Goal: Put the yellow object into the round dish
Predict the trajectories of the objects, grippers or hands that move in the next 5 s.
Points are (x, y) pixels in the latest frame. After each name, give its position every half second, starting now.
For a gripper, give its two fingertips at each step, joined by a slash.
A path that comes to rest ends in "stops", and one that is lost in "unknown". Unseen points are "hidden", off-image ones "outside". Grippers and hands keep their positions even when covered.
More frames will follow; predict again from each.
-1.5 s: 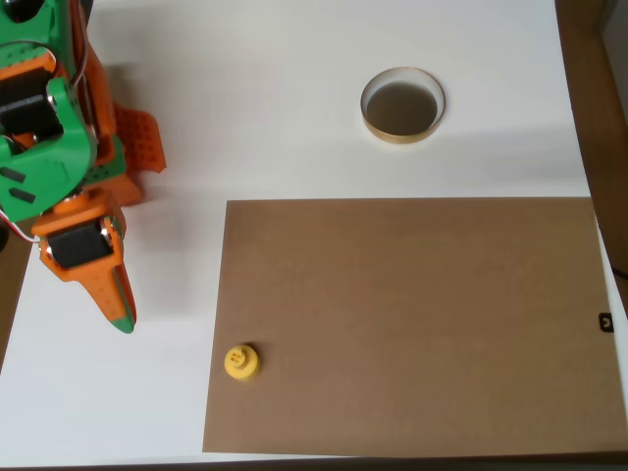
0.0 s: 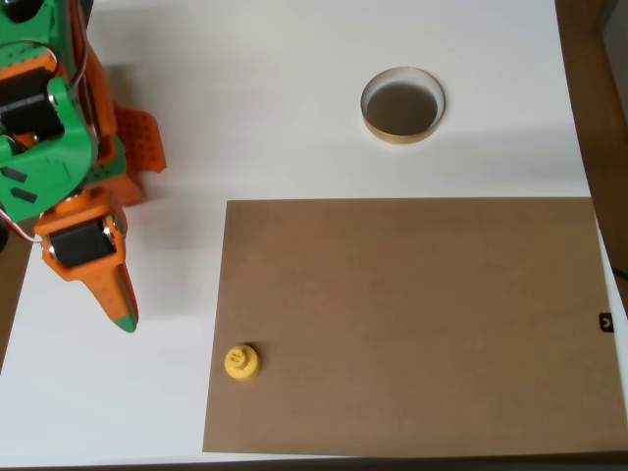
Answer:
gripper: (134, 329)/(134, 329) (134, 329)/(134, 329) (134, 329)/(134, 329) (136, 328)/(136, 328) (136, 329)/(136, 329) (134, 330)/(134, 339) (147, 323)/(151, 344) (153, 329)/(162, 370) (176, 322)/(198, 370) (197, 336)/(239, 400) (223, 337)/(271, 399)

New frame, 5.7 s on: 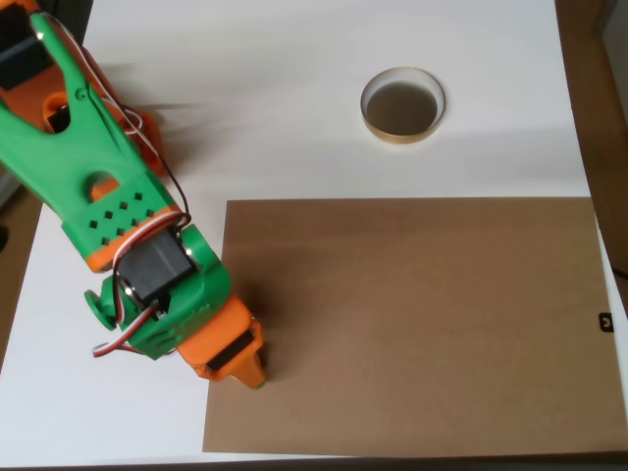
small yellow knobbed cylinder: hidden hidden hidden (264, 300) (304, 222) (317, 155) (329, 111) (353, 96) (379, 91) (393, 88) (402, 94)
gripper: (228, 341)/(254, 375) (231, 345)/(248, 367) (232, 338)/(245, 353) (258, 299)/(275, 310) (298, 221)/(319, 224) (305, 162)/(325, 160) (315, 113)/(333, 108) (339, 104)/(356, 98) (368, 103)/(385, 97) (384, 99)/(401, 93) (385, 92)/(423, 78)

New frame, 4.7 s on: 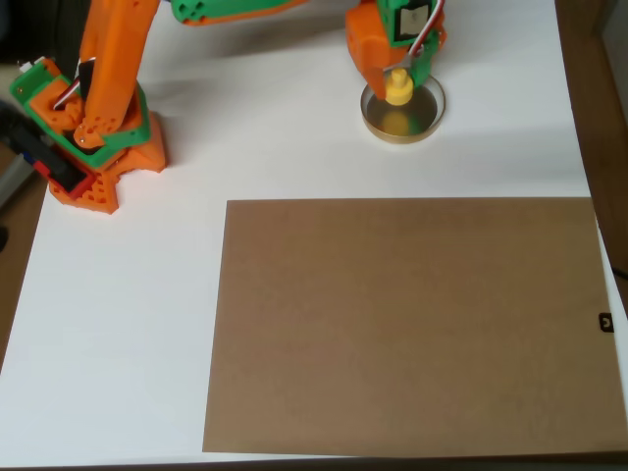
gripper: (387, 97)/(404, 90) (382, 93)/(424, 77) (345, 106)/(390, 83) (301, 167)/(357, 147) (243, 260)/(288, 263) (177, 323)/(194, 341) (139, 321)/(144, 345) (149, 320)/(152, 343) (151, 324)/(150, 328) (144, 325)/(144, 326) (144, 325)/(144, 326)

